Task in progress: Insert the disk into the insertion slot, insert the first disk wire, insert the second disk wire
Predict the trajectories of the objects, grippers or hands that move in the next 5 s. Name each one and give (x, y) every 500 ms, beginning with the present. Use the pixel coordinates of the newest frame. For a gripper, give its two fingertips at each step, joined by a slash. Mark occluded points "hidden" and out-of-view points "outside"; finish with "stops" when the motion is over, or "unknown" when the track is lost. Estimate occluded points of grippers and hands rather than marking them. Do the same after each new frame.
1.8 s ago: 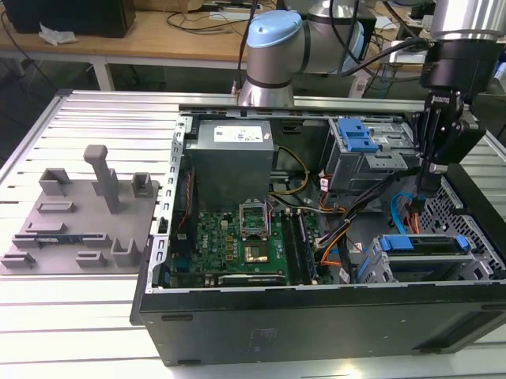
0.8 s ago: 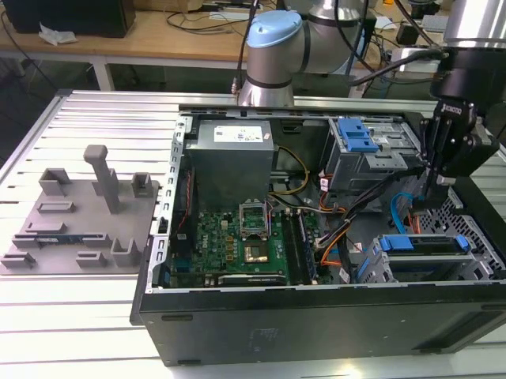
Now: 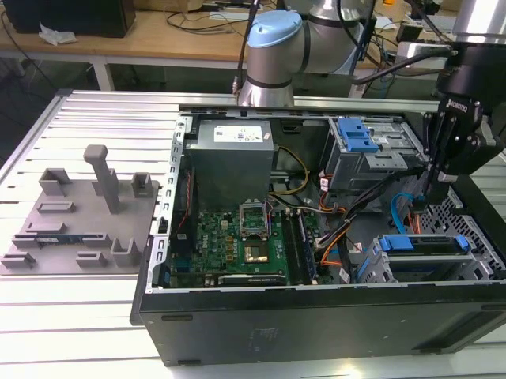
gripper: (434, 192)/(437, 194) (431, 185)/(433, 187) (430, 180)/(432, 182) (437, 189)/(439, 192) (441, 196)/(443, 199) (443, 197)/(445, 200) (442, 197)/(444, 200) (442, 197)/(444, 200) (444, 200)/(446, 204) (446, 199)/(448, 202) (449, 201)/(451, 205)

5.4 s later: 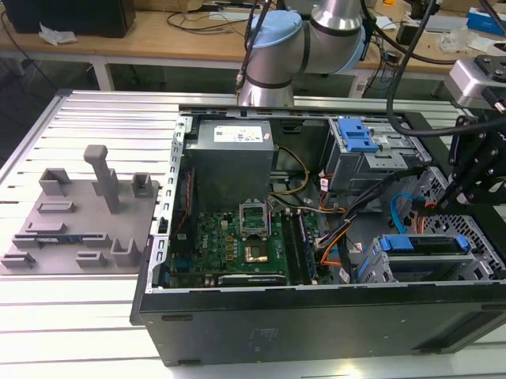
gripper: (448, 202)/(450, 206) (449, 207)/(451, 211) (446, 208)/(448, 211) (445, 208)/(447, 211) (446, 208)/(448, 212) (447, 209)/(449, 213) (449, 210)/(451, 214) (449, 210)/(451, 214) (448, 210)/(450, 214) (449, 212)/(451, 216) (449, 214)/(451, 218)

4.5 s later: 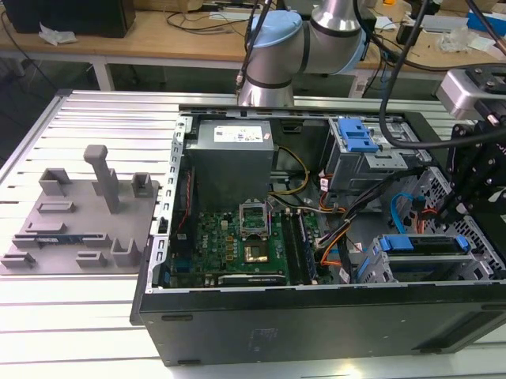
gripper: (449, 212)/(451, 216) (449, 214)/(451, 218) (449, 216)/(451, 220) (450, 218)/(452, 222) (450, 220)/(452, 224) (450, 222)/(452, 226) (450, 222)/(452, 227) (449, 224)/(451, 228) stops

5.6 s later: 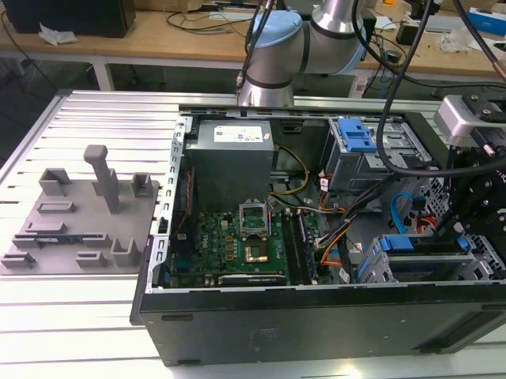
gripper: (446, 229)/(448, 233) (446, 230)/(448, 234) (444, 230)/(449, 239) (447, 212)/(456, 229) (448, 196)/(457, 213) stops

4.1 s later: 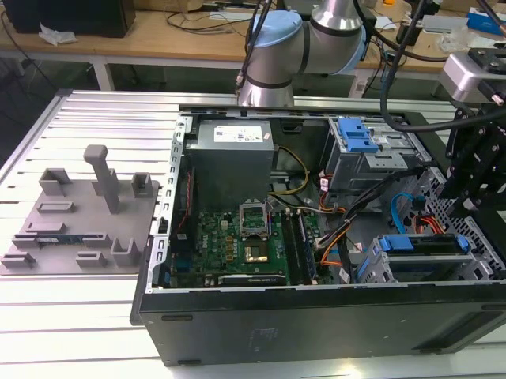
gripper: (448, 196)/(457, 213) (447, 194)/(456, 210) (443, 195)/(454, 210) (437, 189)/(447, 202) (427, 193)/(438, 205) (424, 194)/(434, 206) (420, 196)/(431, 208) (415, 196)/(425, 207) (416, 198)/(423, 205) stops

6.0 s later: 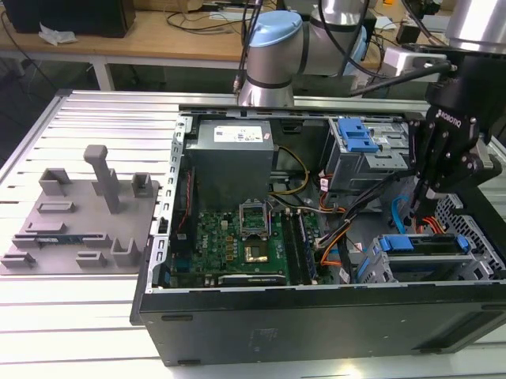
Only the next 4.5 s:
gripper: (421, 207)/(424, 210) (421, 209)/(424, 212) (426, 215)/(428, 218) (428, 216)/(430, 220) (428, 217)/(431, 221) (431, 219)/(434, 223) (431, 220)/(434, 223) (431, 222)/(434, 226) stops

